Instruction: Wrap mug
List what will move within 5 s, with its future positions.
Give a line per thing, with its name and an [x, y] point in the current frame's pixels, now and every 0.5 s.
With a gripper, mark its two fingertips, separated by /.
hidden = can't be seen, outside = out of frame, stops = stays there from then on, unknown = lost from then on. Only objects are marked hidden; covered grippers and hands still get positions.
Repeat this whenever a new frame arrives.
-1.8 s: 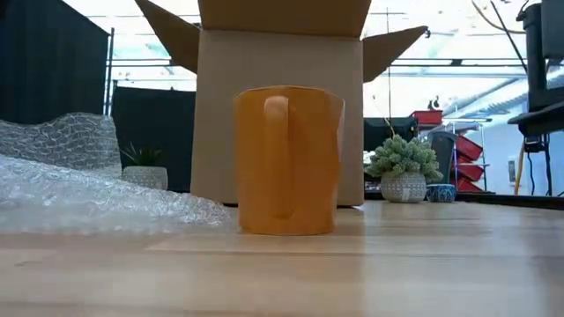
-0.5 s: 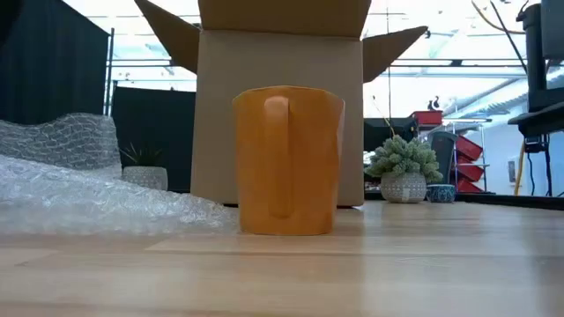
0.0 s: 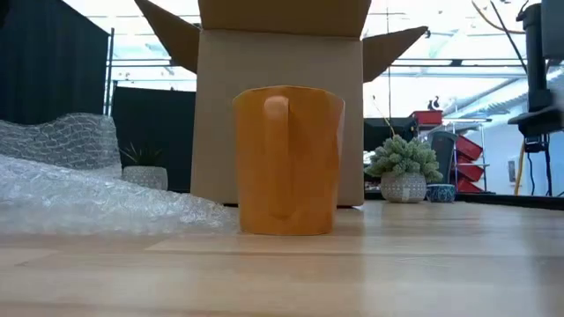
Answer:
bubble-wrapped reddish mug: [561, 101] [535, 139] [534, 139] [534, 139] [528, 144] [517, 151] [507, 158] hidden hidden hidden hidden

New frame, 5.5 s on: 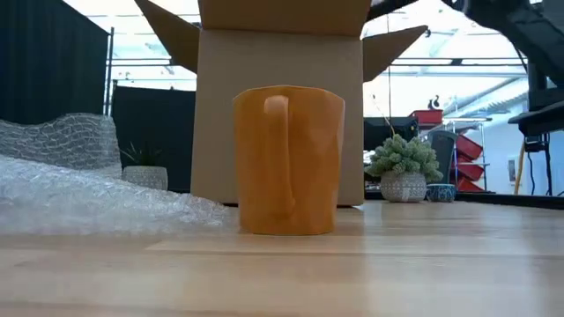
bubble wrap sheet: [79, 183] [79, 183] [79, 183] [79, 183] [79, 183] [79, 183] [81, 182] [88, 174] [90, 154] stops
left gripper: outside outside outside outside outside outside [32, 115]/[47, 113] [53, 130]/[61, 128] [41, 40]/[48, 37] outside outside
right gripper: [286, 70]/[295, 75] [282, 104]/[293, 108] [275, 88]/[304, 95] outside outside outside [459, 49]/[453, 41] [450, 51]/[443, 42] [433, 57]/[424, 49] [380, 81]/[360, 71] [343, 112]/[316, 100]

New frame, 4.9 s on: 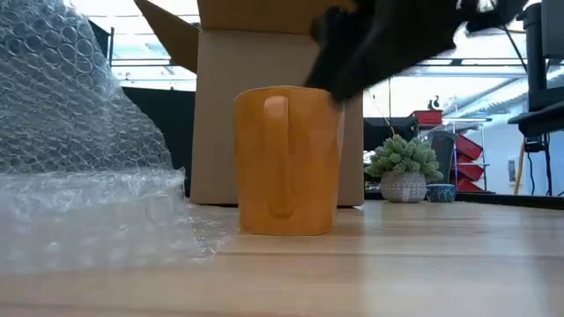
orange mug: [288, 160] [309, 151] [390, 144] [509, 151] [520, 165] [527, 173] stops
bubble wrap sheet: [88, 157] [90, 155] [90, 155] [93, 157] [96, 158] [96, 159] [94, 161] [98, 163] [165, 168] [223, 172] [251, 167]
left gripper: outside outside [2, 4]/[6, 3] [13, 8]/[21, 6] [25, 11]/[34, 8] [33, 12]/[41, 10] outside outside outside [81, 29]/[93, 27] outside
right gripper: [337, 100]/[308, 90] [365, 157]/[344, 141] [443, 152]/[421, 139] [559, 146]/[539, 137] [561, 124]/[540, 122] [504, 129]/[485, 130] [358, 176]/[346, 173] [253, 215]/[247, 210] [456, 201]/[449, 196] outside outside

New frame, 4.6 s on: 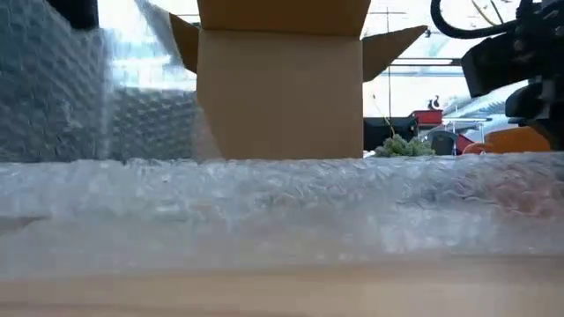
bubble wrap sheet: [234, 173] [256, 166] [278, 160] [282, 158] [290, 161] [295, 187] [287, 237] [282, 261] stops
left gripper: [81, 29]/[93, 27] outside outside outside outside outside outside outside outside [65, 216]/[75, 214] [102, 128]/[110, 125]
right gripper: outside outside [392, 110]/[385, 105] [395, 181]/[386, 176] [458, 217]/[448, 212] [493, 224]/[484, 220] [465, 224]/[455, 221] [413, 162]/[405, 158] [387, 226]/[375, 224] [422, 225]/[407, 224] [502, 117]/[488, 115]

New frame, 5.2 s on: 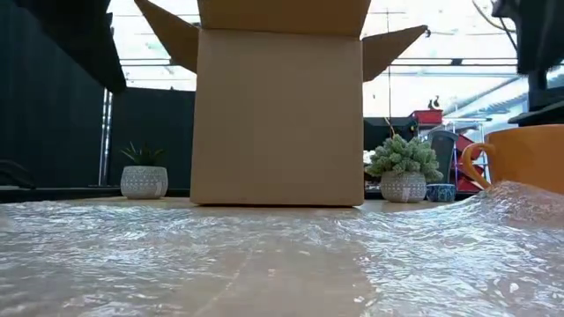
orange mug: [527, 173] [533, 158] [538, 143] [506, 56] [422, 98] [338, 140] [308, 156] [308, 156] [333, 156] [373, 156] [414, 156]
left gripper: [116, 93]/[124, 89] [120, 92]/[128, 87] [123, 90]/[131, 85] [124, 89]/[132, 85] [116, 88]/[124, 83] [108, 87]/[116, 82] [107, 85]/[116, 80] [114, 82]/[122, 78] [124, 79]/[132, 74] [137, 73]/[144, 68] [149, 67]/[156, 62]
right gripper: [534, 74]/[521, 71] [546, 98]/[534, 94] [558, 122]/[548, 117] [538, 42]/[520, 32] [453, 87]/[438, 75] [367, 132]/[357, 118] outside [544, 233]/[524, 230] outside outside outside

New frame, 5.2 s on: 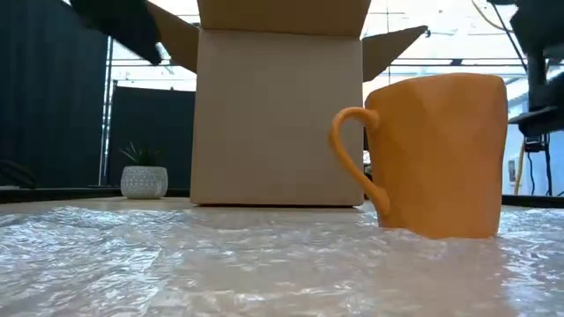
orange mug: [430, 156] [461, 151] [492, 146] [529, 153] stops
bubble wrap sheet: [285, 262] [285, 262] [285, 262] [285, 263] [285, 263] [282, 257] [400, 167] [483, 126] [498, 142] [495, 135] [493, 130]
left gripper: [154, 65]/[161, 60] [177, 150]/[186, 146] [199, 234]/[211, 232] [250, 151]/[271, 137] [0, 183]/[11, 180] [11, 242]/[25, 238] outside outside [320, 46]/[345, 17] [344, 79]/[374, 43] [358, 99]/[392, 58]

